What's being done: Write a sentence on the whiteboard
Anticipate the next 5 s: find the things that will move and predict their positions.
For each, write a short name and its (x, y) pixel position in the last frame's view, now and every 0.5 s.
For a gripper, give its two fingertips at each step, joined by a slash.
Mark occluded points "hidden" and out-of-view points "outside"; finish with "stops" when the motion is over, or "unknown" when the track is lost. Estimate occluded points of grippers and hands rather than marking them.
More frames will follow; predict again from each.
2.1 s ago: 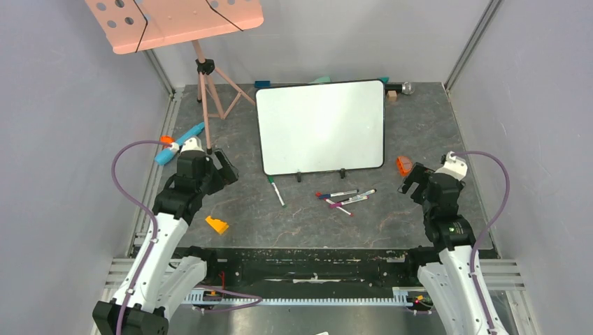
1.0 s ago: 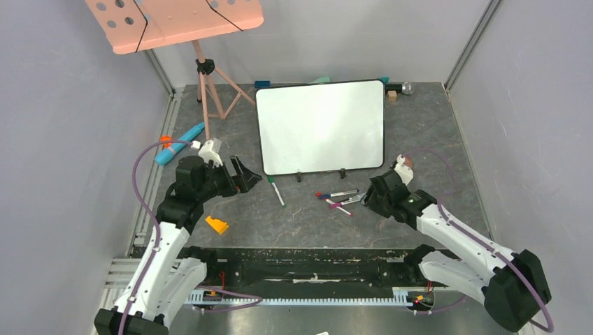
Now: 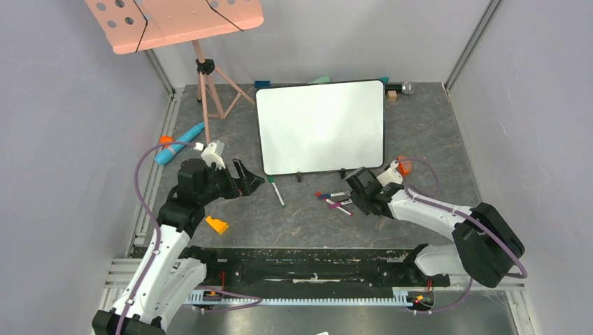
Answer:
magenta marker: (349, 201) (352, 200) (354, 196) (347, 175) (340, 171) (340, 171) (338, 178) (330, 194) (329, 201) (326, 204) (324, 205)
magenta marker cap: (335, 205) (343, 206) (350, 207) (344, 194) (337, 189) (337, 188) (331, 191) (317, 199) hidden hidden hidden
black-capped marker: (359, 195) (352, 192) (346, 190) (346, 190) (346, 190) (346, 190) (346, 190) (346, 190) hidden hidden hidden
robot's left gripper: (243, 182)/(262, 179) (244, 183)/(264, 181) (263, 188)/(281, 190) (310, 195)/(325, 202) (330, 187)/(338, 193) (336, 188)/(340, 191) (331, 196)/(331, 196) (309, 208)/(309, 208) (305, 210)/(305, 210) stops
robot's right gripper: (352, 194)/(360, 202) (357, 201)/(357, 201) (361, 185)/(361, 185) (345, 171)/(346, 171) (339, 169)/(339, 169) (339, 167)/(339, 167) (333, 170)/(349, 164) (321, 192)/(336, 177) (320, 207)/(327, 200) (315, 210)/(320, 205) (312, 212)/(317, 207)

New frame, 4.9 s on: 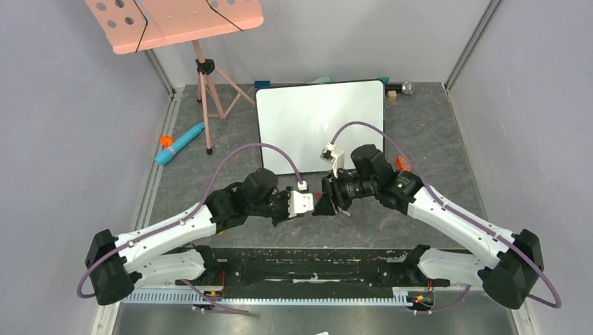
magenta marker: (324, 205) (323, 205) (323, 205) (326, 200) (353, 187) (363, 178) (370, 173) (377, 169) (398, 157) (416, 140) (413, 128)
robot's left gripper: (303, 213)/(303, 213) (302, 214)/(302, 214) (301, 214)/(301, 214) (300, 209)/(300, 209) (294, 199)/(294, 199) (259, 191)/(259, 191) (254, 200)/(257, 200) (246, 197)/(268, 193) (251, 184)/(274, 183) (256, 159)/(273, 157) (249, 143)/(265, 139)
robot's right gripper: (313, 212)/(318, 207) (311, 214)/(315, 210) (312, 213)/(313, 212) (330, 201)/(331, 201) (351, 187)/(352, 186) (360, 179)/(362, 178) (359, 178)/(361, 178) (364, 175)/(365, 174) (398, 152)/(400, 152) (422, 132)/(424, 133) (411, 125)/(412, 126)

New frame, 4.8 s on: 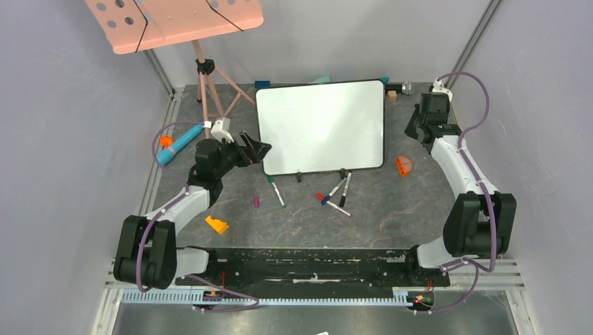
magenta marker: (415, 130) (410, 124) (404, 118) (399, 121) (396, 127) (397, 128) (401, 126) stops
robot's left gripper: (253, 148)/(269, 146) (250, 140)/(265, 136) (261, 136)/(271, 136) (266, 135)/(272, 136) (271, 140)/(272, 140) (274, 145)/(274, 146) (277, 153)/(277, 153) (278, 153)/(280, 158) (272, 151)/(275, 154) stops
robot's right gripper: (412, 129)/(413, 130) (408, 117)/(409, 118) (397, 118)/(398, 118) (385, 117)/(386, 117) (381, 125)/(382, 126) (385, 128)/(386, 128) (395, 122)/(396, 122) stops

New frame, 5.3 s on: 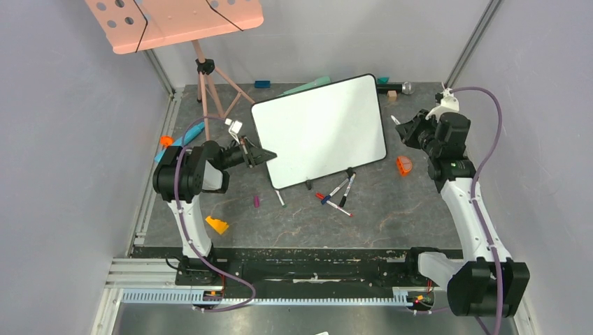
magenta marker: (402, 128) (397, 133) (392, 138) (384, 137) (377, 136) (376, 135) (377, 134) (380, 134) (379, 134) (358, 133) (336, 133)
robot's left gripper: (276, 155)/(276, 155) (283, 155)/(283, 155) (285, 157)/(285, 157) (284, 158)/(284, 158) (283, 163)/(284, 165) (283, 163)/(284, 165) (283, 163)/(284, 166) (278, 162)/(279, 164) stops
robot's right gripper: (398, 127)/(400, 127) (396, 135)/(397, 135) (389, 137)/(390, 137) (379, 139)/(380, 139) (375, 137)/(376, 137) (373, 136)/(375, 136) (376, 134)/(377, 134) (378, 133)/(380, 133) (378, 133)/(379, 133) (361, 136)/(362, 136) (335, 134)/(337, 133)

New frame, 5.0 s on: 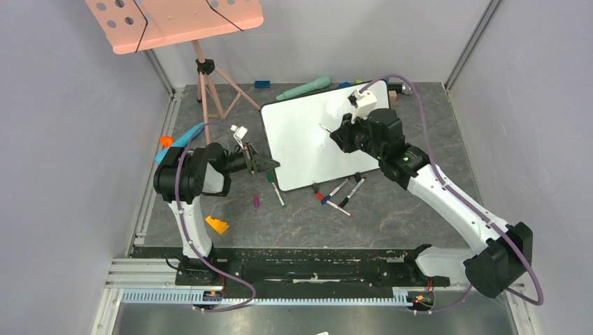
magenta marker: (334, 133) (328, 127) (325, 125) (322, 127) (313, 131) (306, 132) (309, 133) (313, 134) (303, 128) (296, 124) (294, 123)
robot's right gripper: (333, 133)/(335, 133) (326, 128)/(328, 127) (325, 125)/(326, 125) (324, 126)/(326, 125) (312, 133)/(313, 132) (306, 131)/(308, 130) (317, 132)/(318, 131) (314, 133)/(315, 132) (303, 127)/(305, 126) (291, 122)/(292, 121) (291, 121)/(293, 120)

